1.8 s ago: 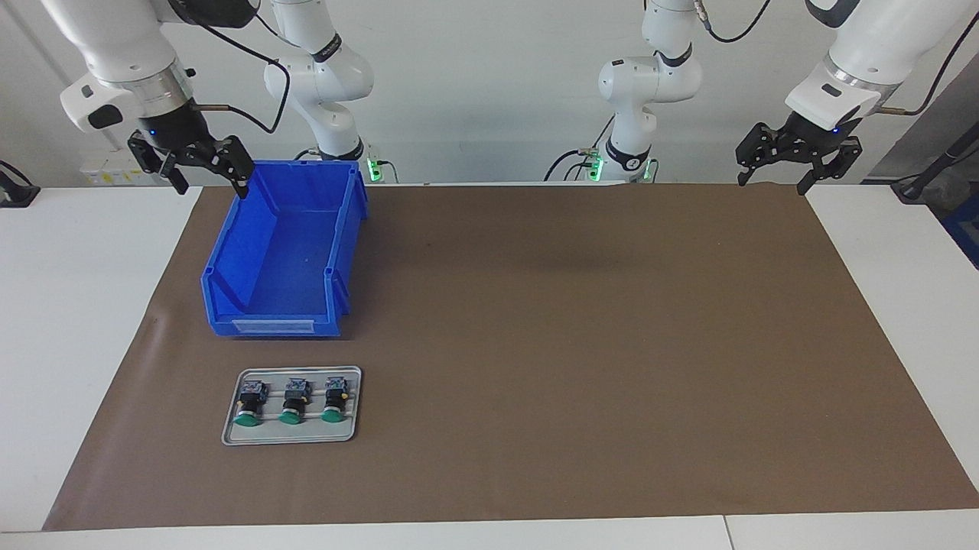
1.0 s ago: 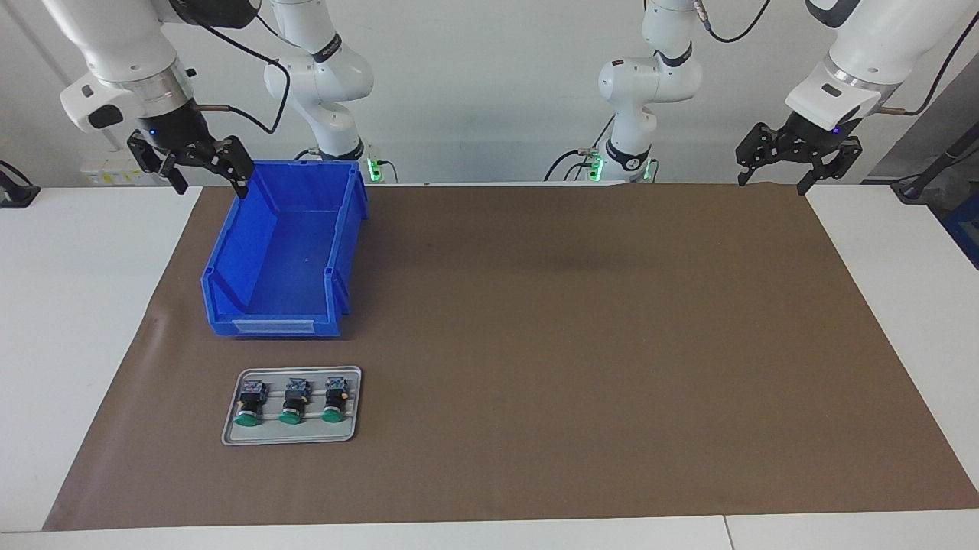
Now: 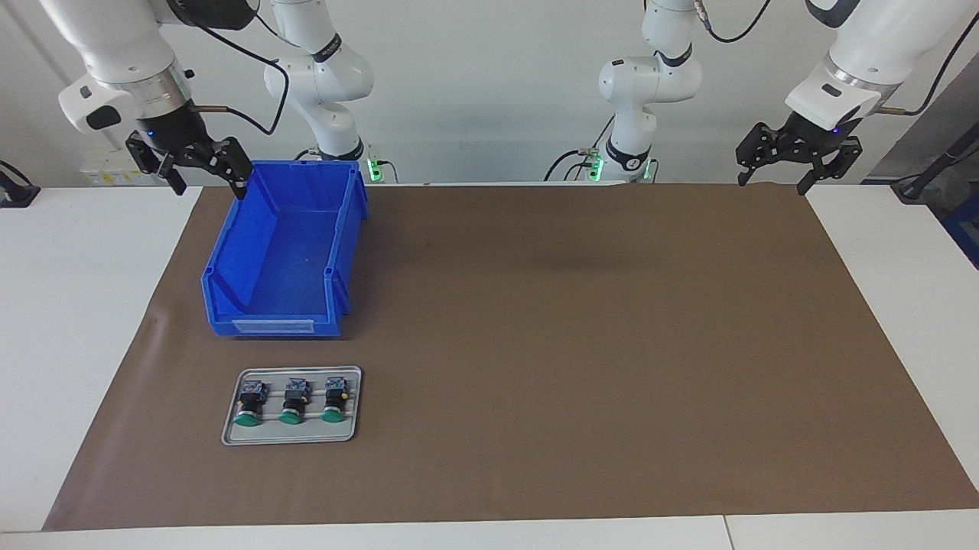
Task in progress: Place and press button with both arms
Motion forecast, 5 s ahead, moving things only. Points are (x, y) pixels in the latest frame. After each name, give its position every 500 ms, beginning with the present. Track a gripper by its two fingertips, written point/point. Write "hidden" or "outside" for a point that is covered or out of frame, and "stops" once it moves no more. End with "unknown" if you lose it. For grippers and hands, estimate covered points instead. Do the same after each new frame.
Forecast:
green push button: (295, 402) (295, 402) (295, 402) (295, 402) (295, 402) (295, 402) (295, 402) (289, 399) (280, 396) (271, 393) (305, 364)
robot's right gripper: (184, 190)/(240, 195) (183, 229)/(239, 233) (217, 334)/(270, 336) (248, 376)/(297, 377) (265, 390)/(311, 391) (269, 395)/(314, 396) (272, 395)/(314, 397) (277, 399)/(310, 399) (284, 401)/(303, 401) (266, 387)/(288, 387) (314, 351)/(333, 359)

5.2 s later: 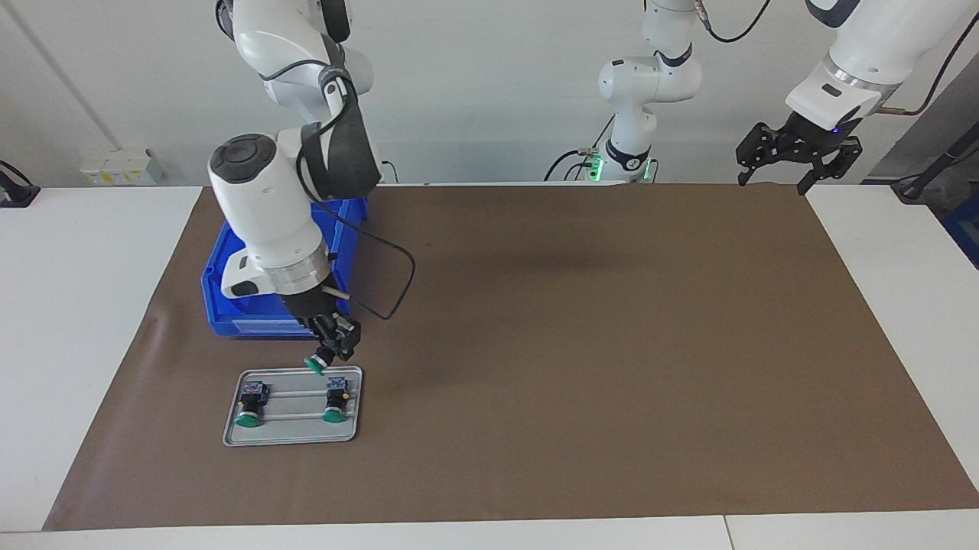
green push button: (326, 354) (444, 308) (477, 308) (508, 308) (539, 309) stops
robot's left gripper: (746, 180)/(801, 188) (746, 180)/(801, 188) (746, 180)/(801, 188) (746, 180)/(801, 188) (746, 180)/(801, 188) (746, 180)/(801, 188) (740, 180)/(795, 189) (722, 193)/(780, 205) (672, 211)/(727, 230) (614, 234)/(658, 263) (580, 255)/(606, 289)
robot's right gripper: (348, 339)/(364, 351) (450, 303)/(458, 318) (510, 292)/(513, 308) (537, 313)/(538, 327) (546, 308)/(549, 322) (541, 311)/(544, 325) (537, 301)/(547, 330) (510, 299)/(531, 326) (419, 310)/(452, 335) (324, 305)/(366, 325) (248, 260)/(295, 277)

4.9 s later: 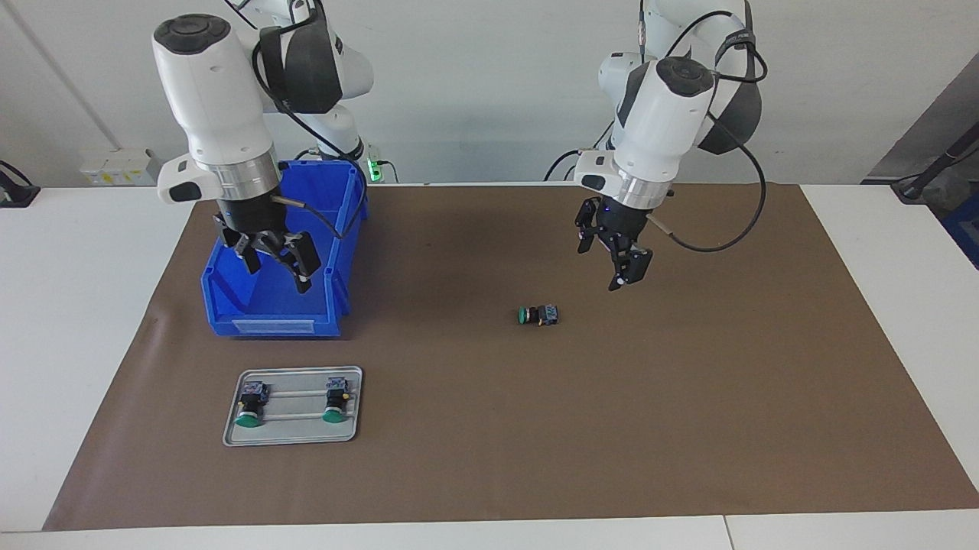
green push button: (537, 315) (537, 315) (537, 315) (537, 315) (537, 315) (537, 315) (538, 317) (554, 298) (556, 298) (552, 305) (565, 306)
robot's left gripper: (588, 252)/(618, 285) (564, 258)/(580, 293) (539, 271)/(552, 304) (520, 294)/(532, 327) (514, 300)/(525, 332) (514, 303)/(524, 330) (518, 313)/(522, 327) (531, 300)/(537, 315) (532, 288)/(543, 303) (534, 298)/(544, 313) (554, 299)/(565, 314)
robot's right gripper: (259, 272)/(305, 290) (196, 223)/(249, 235) (176, 187)/(226, 200) (184, 188)/(238, 196) stops

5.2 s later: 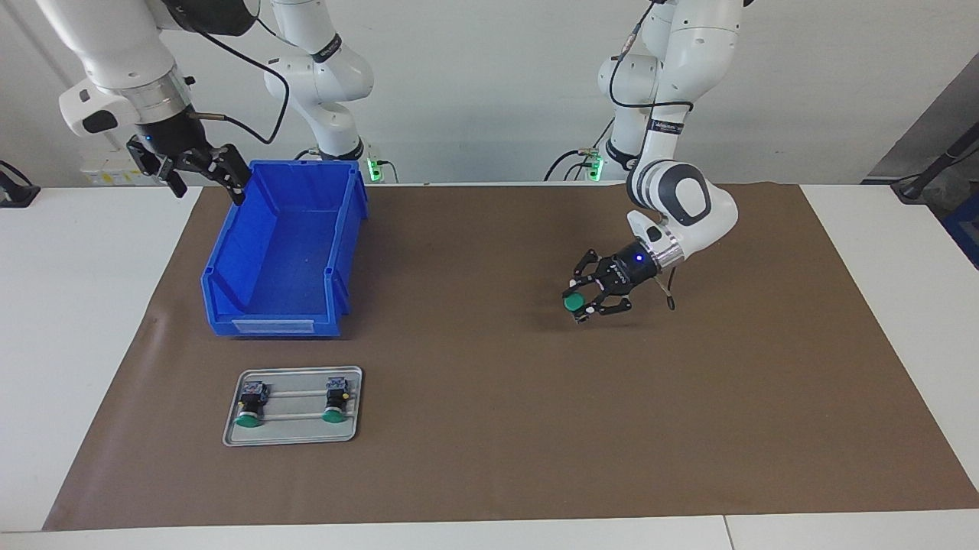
robot's left gripper: (566, 299)/(577, 314) (556, 299)/(567, 314) (559, 298)/(570, 313) (560, 298)/(571, 312) (559, 294)/(576, 316) (564, 292)/(585, 319) (577, 302)/(598, 330) (594, 302)/(616, 330) (618, 298)/(645, 330) (647, 276)/(679, 314) (678, 271)/(722, 301)

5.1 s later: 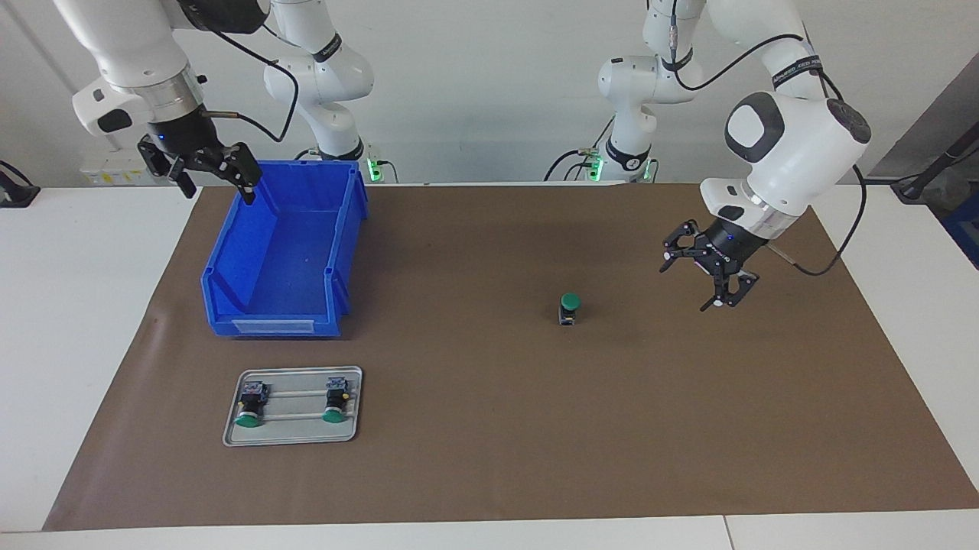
robot's left gripper: (678, 271)/(724, 297) (643, 270)/(675, 280) (616, 273)/(616, 273) (597, 284)/(598, 284) (582, 298)/(582, 298) (577, 301)/(578, 301) (572, 299)/(573, 299) (572, 302)/(573, 302) (572, 302)/(572, 302) (572, 303)/(572, 303) (586, 297)/(587, 297)

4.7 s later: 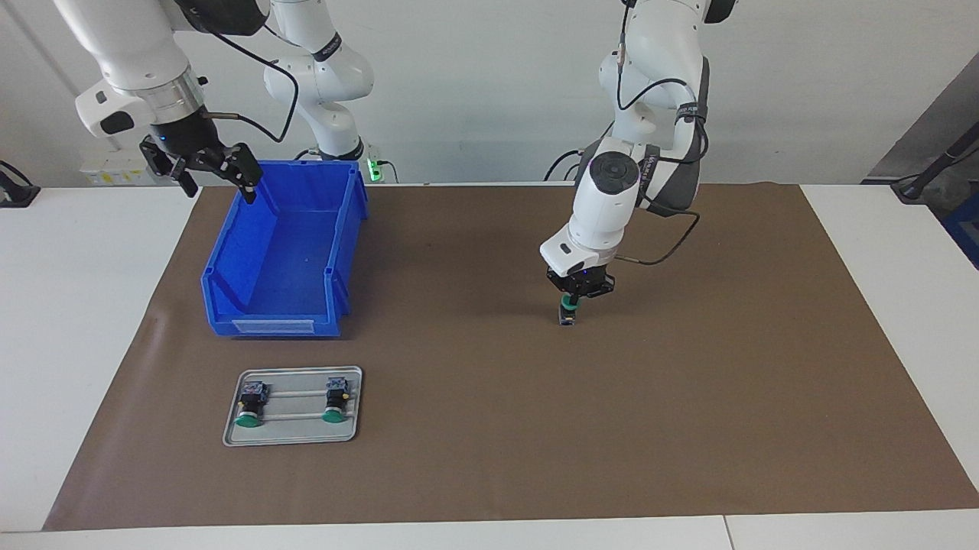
robot's left gripper: (574, 301)/(574, 301) (607, 294)/(607, 294) (685, 267)/(705, 270) (733, 215)/(787, 221) (748, 177)/(805, 183) (743, 176)/(797, 180) stops
robot's right gripper: (195, 193)/(250, 199) (196, 193)/(250, 199) (212, 195)/(268, 199) (248, 208)/(304, 210) (325, 220)/(379, 220) (407, 242)/(458, 242) (495, 268)/(544, 264) (551, 290)/(595, 286) (556, 307)/(599, 302) (548, 308)/(589, 305) (550, 309)/(585, 306)

